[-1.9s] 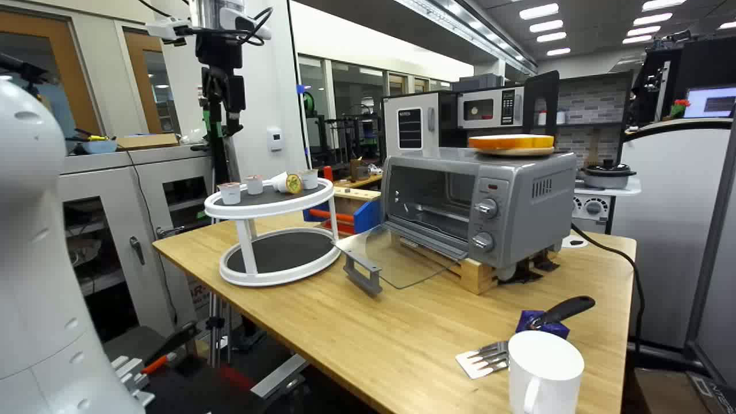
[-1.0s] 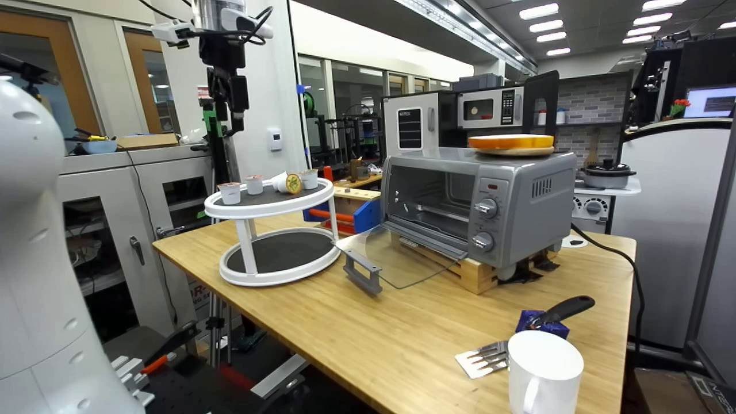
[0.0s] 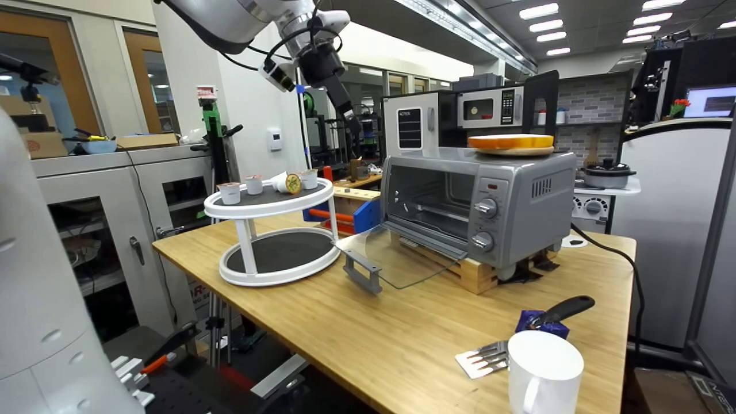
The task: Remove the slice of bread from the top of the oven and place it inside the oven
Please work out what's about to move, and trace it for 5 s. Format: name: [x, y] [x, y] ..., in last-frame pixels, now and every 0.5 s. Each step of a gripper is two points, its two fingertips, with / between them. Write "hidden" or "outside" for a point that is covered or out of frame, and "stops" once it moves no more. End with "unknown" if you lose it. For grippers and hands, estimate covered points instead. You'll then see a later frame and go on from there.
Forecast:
gripper: [357, 131]/[356, 134] [389, 94]/[394, 113] [364, 119]/[369, 130] [365, 119]/[369, 130] [365, 119]/[369, 130] [366, 118]/[370, 131] [416, 89]/[420, 122] [441, 48]/[443, 94] [447, 56]/[443, 103] [443, 64]/[434, 110] [442, 78]/[431, 124]

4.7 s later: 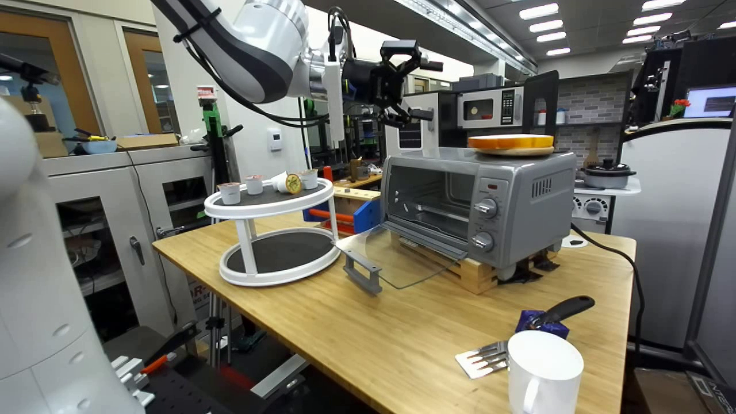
gripper: [441, 68]/[432, 114] [441, 82]/[430, 127] [441, 82]/[430, 127] [441, 82]/[430, 127] [441, 82]/[430, 127] [441, 82]/[430, 127] [441, 82]/[430, 127] [441, 82]/[430, 127] [440, 78]/[428, 122] [437, 84]/[422, 126] [443, 81]/[429, 126]

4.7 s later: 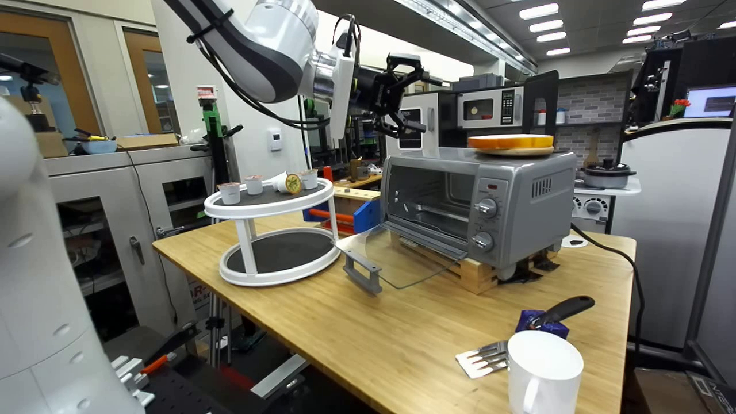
gripper: [440, 84]/[425, 127] [442, 82]/[430, 128] [446, 80]/[436, 130] [430, 75]/[422, 123] [435, 72]/[429, 117] [442, 96]/[436, 140] [453, 93]/[448, 138] [446, 81]/[439, 126] [444, 90]/[434, 134] [443, 86]/[433, 130] [446, 78]/[439, 125]

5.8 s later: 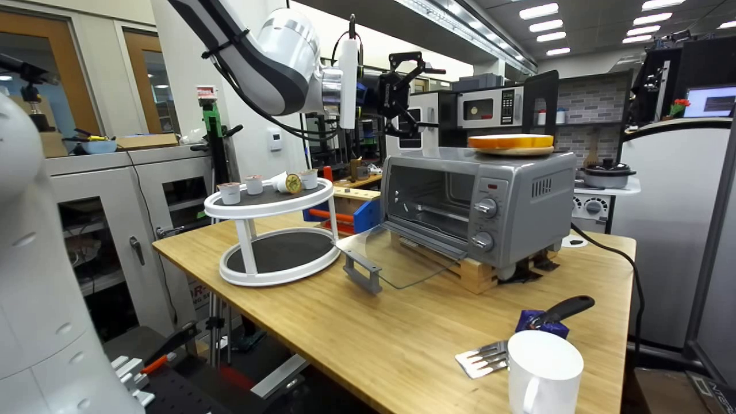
gripper: [444, 74]/[438, 122] [444, 74]/[438, 122] [437, 93]/[430, 139] [445, 102]/[438, 146] [460, 107]/[452, 151] [476, 104]/[467, 150] [479, 101]/[471, 147] [482, 103]/[474, 148] [483, 113]/[475, 148] [481, 132]/[478, 144] [480, 136]/[479, 141]

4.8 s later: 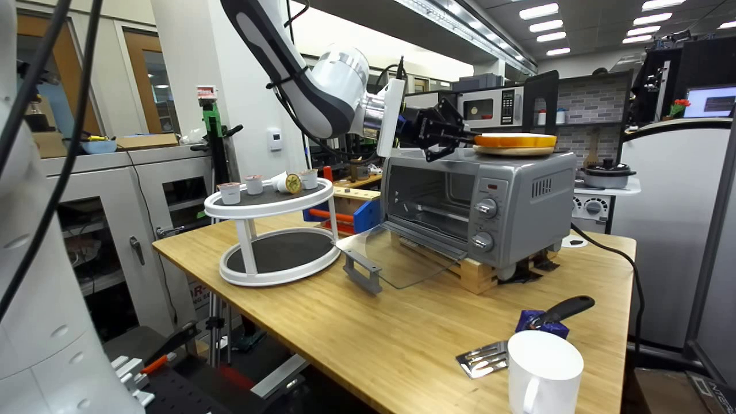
slice of bread with orange crust: [515, 140] [515, 138] [509, 117] [479, 104] [444, 111] [408, 119] [379, 126] [371, 134] [375, 148] [392, 176] [412, 198]
gripper: [480, 136]/[478, 141] [480, 134]/[479, 138] [474, 110]/[473, 115] [442, 99]/[441, 103] [390, 107]/[389, 112] [357, 108]/[356, 112] [347, 120]/[346, 125] [338, 125]/[336, 129] [343, 139]/[342, 143] [362, 164]/[360, 168] [383, 182]/[380, 186]

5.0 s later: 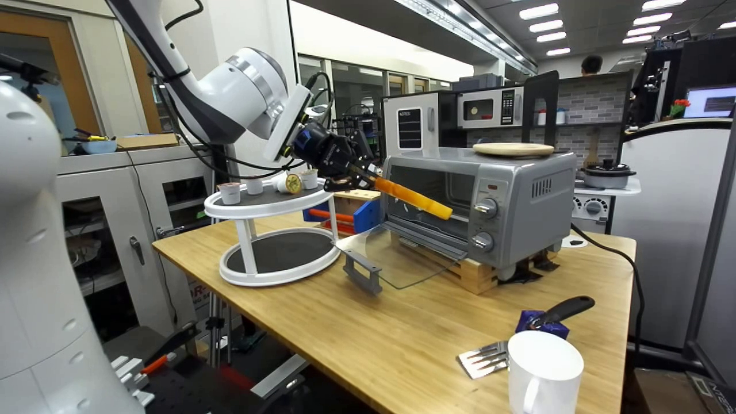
slice of bread with orange crust: [412, 198] [410, 185] [411, 186] [427, 196] [431, 183] [429, 194] [430, 201] [436, 206] [442, 207] [443, 209] [441, 217]
gripper: [383, 182]/[380, 186] [382, 172]/[380, 176] [384, 173]/[382, 177] [400, 183]/[398, 186] [406, 172]/[404, 175] [404, 183]/[402, 187] [403, 189]/[402, 192] [412, 195]/[411, 199] [415, 195]/[414, 198] [416, 197]/[415, 200] [418, 196]/[413, 204]

